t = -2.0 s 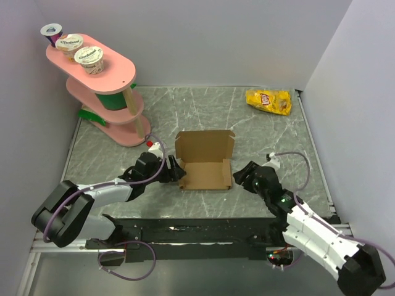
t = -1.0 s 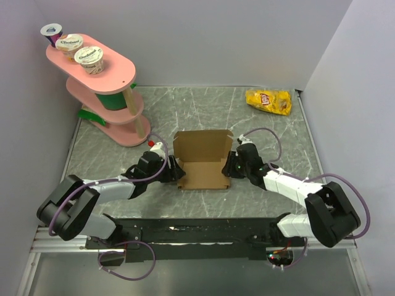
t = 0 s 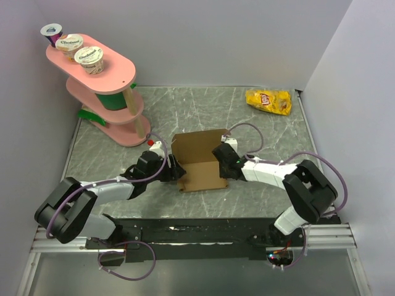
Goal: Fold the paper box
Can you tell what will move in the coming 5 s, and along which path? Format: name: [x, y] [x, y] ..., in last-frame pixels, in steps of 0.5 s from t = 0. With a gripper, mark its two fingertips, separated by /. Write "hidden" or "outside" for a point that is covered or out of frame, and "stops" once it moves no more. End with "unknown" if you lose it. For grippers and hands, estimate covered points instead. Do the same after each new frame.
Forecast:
brown cardboard box: [201, 160] [202, 159] [202, 158] [204, 158] [206, 157] [206, 157] [206, 157] [206, 157] [206, 154] [207, 154] [208, 158]
robot's left gripper: [174, 172]/[185, 172] [173, 174]/[183, 174] [172, 175]/[180, 174] [173, 170]/[182, 170] [171, 164]/[181, 164] [167, 146]/[177, 148] [175, 137]/[182, 141] [185, 134]/[188, 136] [189, 135]/[189, 135] [189, 134]/[189, 134] [190, 139]/[190, 139]
robot's right gripper: [225, 173]/[225, 173] [225, 172]/[225, 172] [226, 172]/[226, 172] [224, 176]/[232, 175] [216, 174]/[235, 173] [226, 166]/[242, 167] [228, 155]/[241, 154] [230, 151]/[237, 150] [233, 149]/[233, 149] [232, 149]/[232, 149] [233, 152]/[233, 152]

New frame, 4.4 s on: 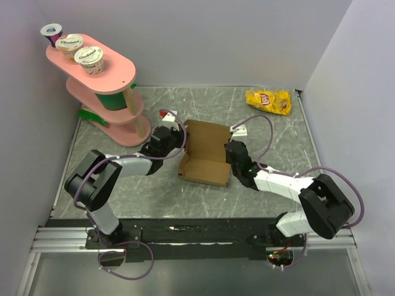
brown cardboard box: [206, 153] [208, 157] [210, 161] [211, 165] [213, 163] [218, 169] [218, 170] [221, 170] stops
robot's left gripper: [189, 134]/[189, 134] [190, 137]/[190, 137] [190, 145]/[191, 145] [188, 153]/[188, 153] [190, 157]/[190, 157] [194, 157]/[194, 157] [193, 158]/[193, 158] [195, 160]/[195, 160] [197, 162]/[197, 162] [187, 156]/[202, 171] [180, 158]/[188, 166]
robot's right gripper: [231, 149]/[231, 149] [233, 151]/[233, 151] [234, 159]/[234, 159] [222, 159]/[239, 164] [221, 163]/[240, 165] [226, 121]/[242, 125] [214, 134]/[224, 146] [212, 135]/[220, 148] [213, 144]/[218, 151] [216, 145]/[219, 150] [217, 145]/[220, 149]

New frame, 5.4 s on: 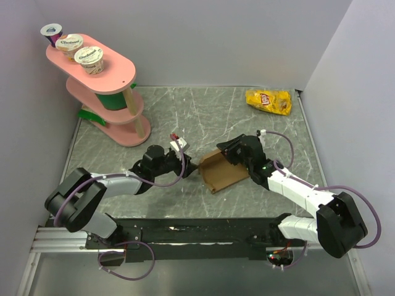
brown cardboard box: [224, 168] [225, 165] [226, 161] [225, 157] [223, 152] [224, 164] [233, 170] stops
robot's left gripper: [191, 159]/[198, 166] [198, 157]/[203, 164] [201, 158]/[205, 163] [201, 156]/[207, 162] [199, 155]/[204, 163] [196, 168]/[202, 180] [203, 172]/[210, 187] [213, 169]/[219, 185] [217, 170]/[224, 186] [221, 172]/[228, 184] [221, 171]/[228, 178]
robot's right gripper: [218, 145]/[221, 149] [219, 145]/[221, 148] [219, 144]/[221, 146] [221, 144]/[222, 146] [221, 146]/[221, 146] [223, 160]/[223, 160] [228, 160]/[228, 160] stops

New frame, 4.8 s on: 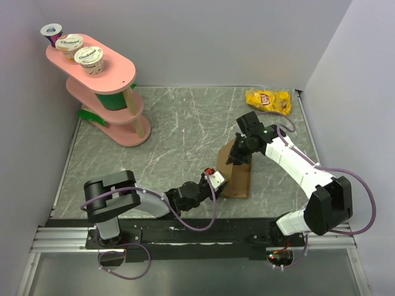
brown cardboard box: [235, 170] [233, 170] [231, 169] [230, 173] [228, 176] [228, 175] [224, 171] [223, 169] [223, 170] [221, 173] [220, 176]
robot's left gripper: [221, 173]/[228, 181] [219, 169]/[224, 174] [218, 171]/[224, 176] [212, 171]/[225, 187] [210, 182]/[220, 202] [222, 175]/[233, 193] [215, 179]/[223, 191] [216, 179]/[219, 184] [215, 179]/[218, 182] [209, 180]/[211, 184] [203, 178]/[203, 178]
robot's right gripper: [227, 164]/[227, 164] [225, 161]/[225, 161] [226, 164]/[226, 164] [229, 169]/[229, 169] [230, 173]/[230, 173] [228, 173]/[228, 173] [225, 172]/[225, 172] [225, 171]/[225, 171] [227, 166]/[240, 180] [246, 151]/[265, 157] [243, 160]/[256, 154]

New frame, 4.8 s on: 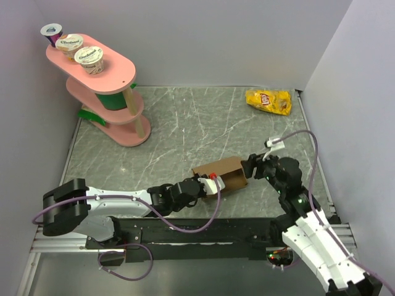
brown cardboard box: [220, 176] [220, 176] [219, 177] [218, 177] [217, 177] [217, 177] [217, 178] [221, 172] [213, 174] [208, 173] [207, 172]
robot's left gripper: [203, 178]/[204, 178] [203, 178]/[203, 178] [200, 177]/[200, 177] [199, 177]/[199, 177] [199, 177]/[199, 177] [199, 177]/[199, 177] [198, 177]/[198, 177] [198, 173]/[198, 173] [187, 158]/[197, 169] [178, 147]/[195, 159] [178, 157]/[192, 165]
robot's right gripper: [242, 161]/[256, 156] [248, 161]/[260, 155] [246, 170]/[257, 161] [239, 167]/[250, 158] [236, 163]/[245, 154] [235, 164]/[240, 158] [238, 163]/[239, 162] [238, 155]/[238, 155] [233, 158]/[233, 158] stops

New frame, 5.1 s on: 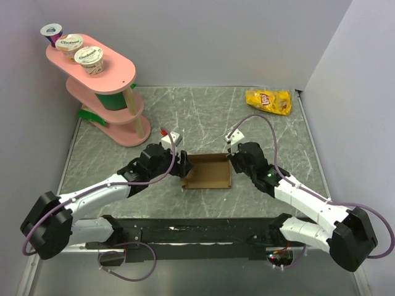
brown cardboard box: [207, 171] [204, 168] [204, 163] [204, 159] [201, 159] [201, 158] [203, 158] [206, 160] stops
robot's left gripper: [179, 159]/[192, 165] [182, 157]/[184, 158] [181, 155]/[181, 155] [181, 154]/[181, 154] [179, 153]/[179, 153] [179, 152]/[179, 152] [181, 152]/[181, 152] [185, 145]/[185, 145] stops
robot's right gripper: [233, 157]/[233, 157] [231, 156]/[231, 156] [228, 150]/[228, 150] [226, 145]/[226, 145] [223, 146]/[223, 146] [221, 145]/[221, 145] [221, 144]/[221, 144] [221, 152]/[235, 150] [227, 157]/[241, 154] [229, 156]/[238, 153] [232, 158]/[237, 155]

